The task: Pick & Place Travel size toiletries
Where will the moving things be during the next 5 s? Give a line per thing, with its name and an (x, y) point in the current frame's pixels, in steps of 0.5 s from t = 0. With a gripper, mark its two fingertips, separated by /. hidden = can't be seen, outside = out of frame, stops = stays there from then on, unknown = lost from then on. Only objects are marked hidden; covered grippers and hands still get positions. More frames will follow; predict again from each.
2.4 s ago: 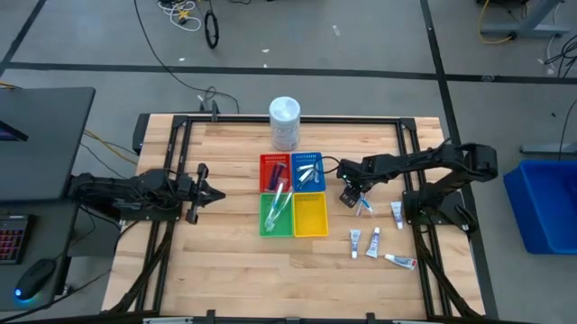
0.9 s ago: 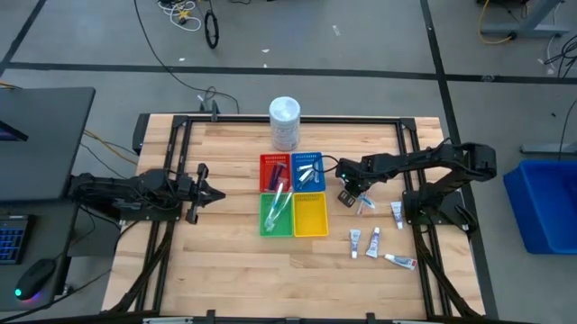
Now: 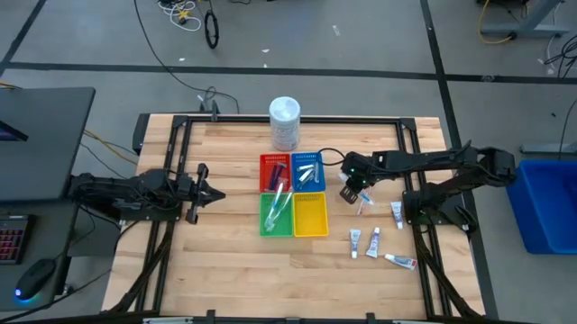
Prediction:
blue toothbrush in clear wrapper: (357, 189) (347, 185) (332, 183) (323, 184) (316, 186) (309, 188) (305, 190) hidden hidden (284, 204) (283, 205)
robot's right gripper: (347, 186)/(349, 184) (337, 182)/(338, 180) (323, 181)/(323, 178) (316, 178)/(317, 175) (303, 185)/(303, 182) (300, 190)/(299, 187) (290, 192)/(289, 190) (275, 198)/(274, 196) (274, 214)/(272, 212) stops

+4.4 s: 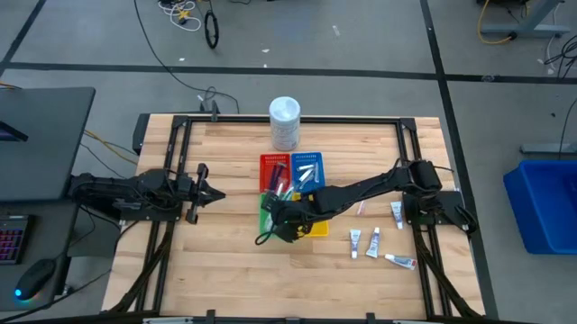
robot's right gripper: (276, 214)/(274, 213) (276, 216)/(274, 215) (278, 209)/(276, 209) (278, 216)/(274, 214) (281, 215)/(271, 212) (283, 217)/(271, 213) (282, 220)/(272, 214) (285, 221)/(279, 213) (300, 219)/(295, 208) (326, 216)/(323, 200) (342, 207)/(338, 192)

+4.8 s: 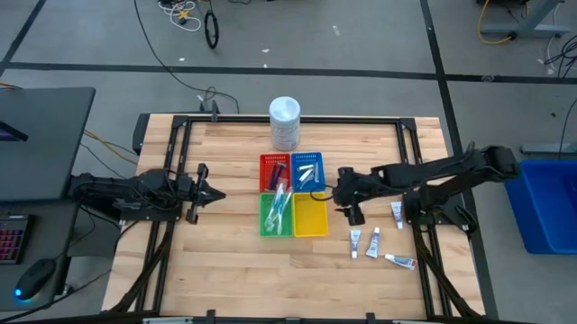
red toothbrush in clear wrapper: hidden hidden hidden hidden hidden hidden hidden hidden (363, 191) (339, 181) (307, 188)
robot's right gripper: (336, 210)/(333, 194) (348, 209)/(343, 196) (353, 211)/(344, 199) (359, 211)/(349, 200) (370, 211)/(357, 203) (371, 211)/(361, 205) (371, 210)/(365, 208) (369, 209)/(364, 207) (363, 203)/(358, 200) (340, 195)/(336, 192) (310, 203)/(305, 201)

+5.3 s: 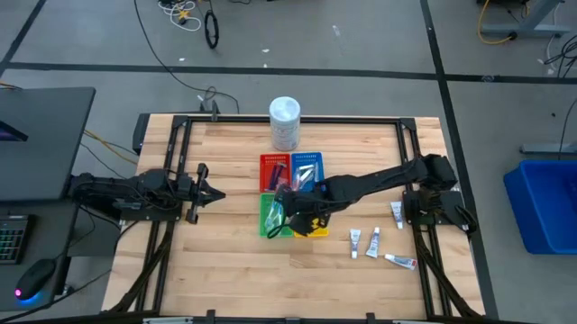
red toothbrush in clear wrapper: (292, 193) (283, 199) (283, 204) (284, 206) stops
robot's right gripper: (293, 210)/(288, 207) (283, 213)/(278, 210) (282, 218)/(277, 215) (280, 218)/(272, 213) (280, 217)/(270, 209) (283, 210)/(277, 203) (283, 209)/(282, 205) (285, 193)/(285, 193) (290, 194)/(290, 194) (320, 193)/(320, 193) (335, 193)/(335, 192)

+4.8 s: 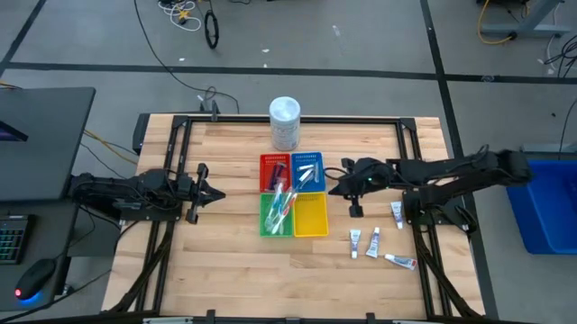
small white toothpaste tube: (355, 243) (355, 243) (355, 243) (355, 243) (355, 243) (355, 243) hidden hidden hidden (353, 239) (342, 234)
robot's right gripper: (329, 194)/(329, 193) (342, 190)/(342, 189) (346, 200)/(346, 197) (350, 222)/(344, 210) (349, 243)/(339, 232) (364, 246)/(353, 239) (365, 248)/(352, 242) (364, 247)/(356, 244) (361, 246)/(356, 244) (358, 248)/(353, 246) (339, 236)/(335, 233)

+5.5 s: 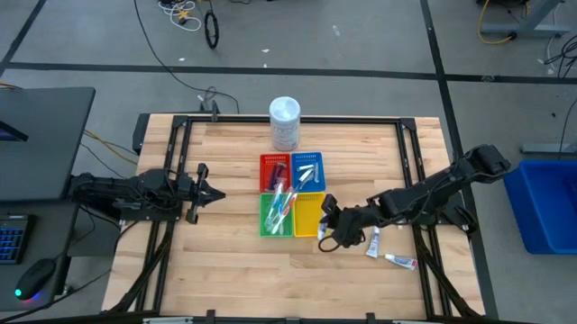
small white toothpaste tube: (323, 226) (316, 220) (308, 217) (303, 218) stops
robot's right gripper: (323, 224)/(320, 221) (312, 217)/(310, 214) (314, 216)/(310, 211) (316, 218)/(309, 208) (327, 218)/(321, 209) (356, 244)/(347, 238) (371, 249)/(357, 241) (378, 242)/(364, 237) (383, 238)/(368, 235) (378, 235)/(368, 234) (376, 235)/(370, 234)

